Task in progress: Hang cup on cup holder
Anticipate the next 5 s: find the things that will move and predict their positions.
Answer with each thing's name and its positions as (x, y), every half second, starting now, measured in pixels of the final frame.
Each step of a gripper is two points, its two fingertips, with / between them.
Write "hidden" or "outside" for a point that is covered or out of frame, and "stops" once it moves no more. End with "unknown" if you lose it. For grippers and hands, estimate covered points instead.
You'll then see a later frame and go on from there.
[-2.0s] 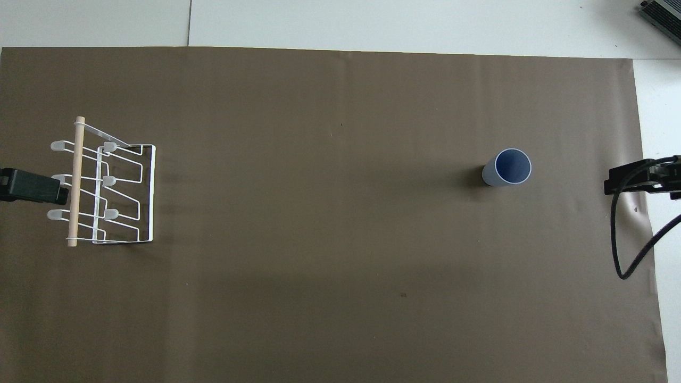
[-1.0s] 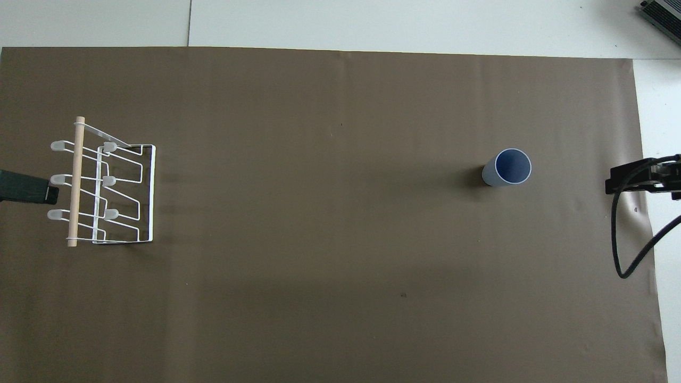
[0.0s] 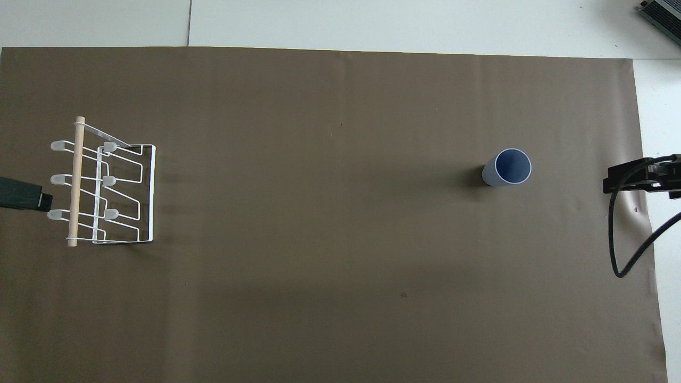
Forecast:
blue plastic cup: (507, 168) (507, 168) (507, 168) (507, 168) (507, 168) (507, 166) (503, 150) (485, 125) (452, 112) (414, 114) (384, 115)
robot's left gripper: (43, 202)/outside (42, 202)/outside (42, 202)/outside (42, 203)/outside (42, 203)/outside (42, 205)/outside (44, 206)/outside (40, 208)/outside (77, 202)/(16, 206) (150, 163)/(101, 203) (224, 145)/(194, 209)
robot's right gripper: (669, 193)/(608, 187) (656, 179)/(598, 178) (593, 152)/(548, 158) (557, 152)/(520, 163) (544, 155)/(514, 164) (524, 161)/(522, 161) (527, 149)/(525, 149) (509, 122)/(507, 122) (471, 116)/(469, 115) (436, 119)/(435, 118) (406, 125)/(406, 124)

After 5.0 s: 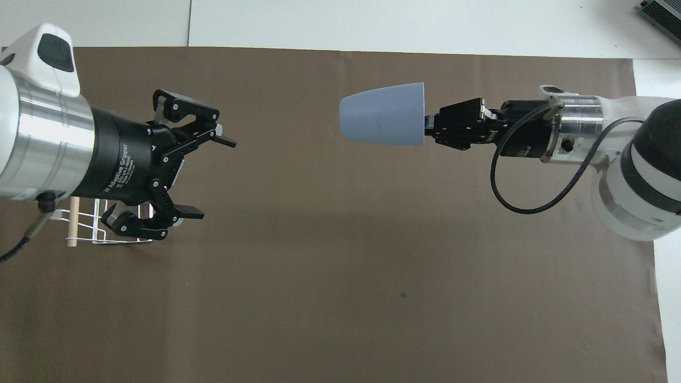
blue plastic cup: (383, 115) (331, 126) (329, 126) (331, 126) (331, 126) (331, 127) (331, 127) (334, 126) (335, 123) (331, 123) (301, 121)
robot's left gripper: (226, 144)/(197, 208) (276, 141)/(271, 217) (292, 146)/(294, 219) (310, 129)/(316, 195) (300, 108)/(311, 174) (301, 96)/(315, 157) (306, 97)/(319, 157) (310, 103)/(318, 152) (310, 102)/(319, 149) (309, 100)/(317, 148) (281, 92)/(281, 140)
robot's right gripper: (404, 126)/(404, 124) (355, 137)/(355, 136) (352, 138)/(352, 137) (355, 137)/(355, 136) (353, 138)/(353, 137) (354, 139)/(353, 137) (354, 139)/(353, 138) (356, 139)/(356, 137) (358, 141)/(358, 133) (366, 143)/(365, 124) (415, 154)/(403, 135)

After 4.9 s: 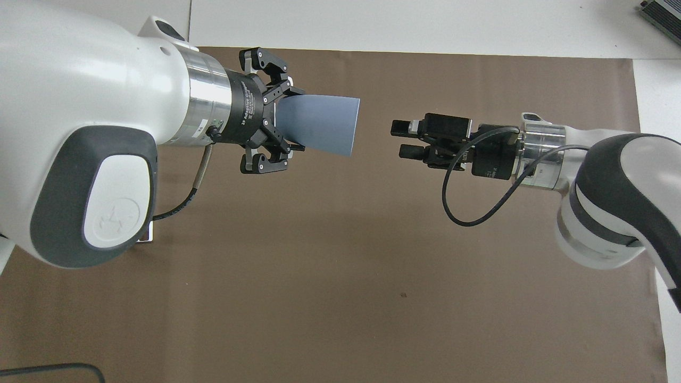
blue plastic cup: (318, 123) (248, 114) (176, 102) (127, 105) (105, 115) (100, 131) (110, 146) (124, 150) (126, 157) stops
robot's left gripper: (295, 95)/(295, 144) (226, 84)/(223, 129) (150, 69)/(139, 112) (103, 72)/(85, 110) (82, 86)/(62, 121) (95, 109)/(73, 138) (101, 124)/(78, 152) (101, 119)/(72, 156) (102, 106)/(71, 144) (120, 101)/(88, 139) (119, 136)/(66, 156)
robot's right gripper: (400, 150)/(393, 128) (466, 161)/(438, 151) (525, 152)/(483, 154) (596, 149)/(544, 149) (678, 160)/(617, 155) (673, 174)/(613, 164) (669, 187)/(608, 178) (666, 187)/(606, 179) (663, 181)/(603, 173) stops

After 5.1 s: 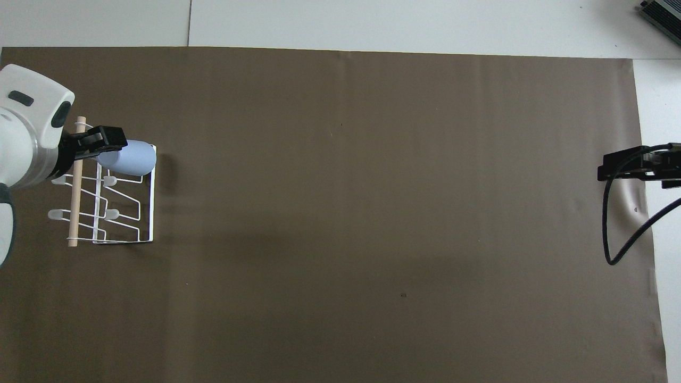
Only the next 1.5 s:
robot's left gripper: (113, 144)/(56, 160) (68, 172)/(3, 170) (54, 184)/outside (47, 183)/outside

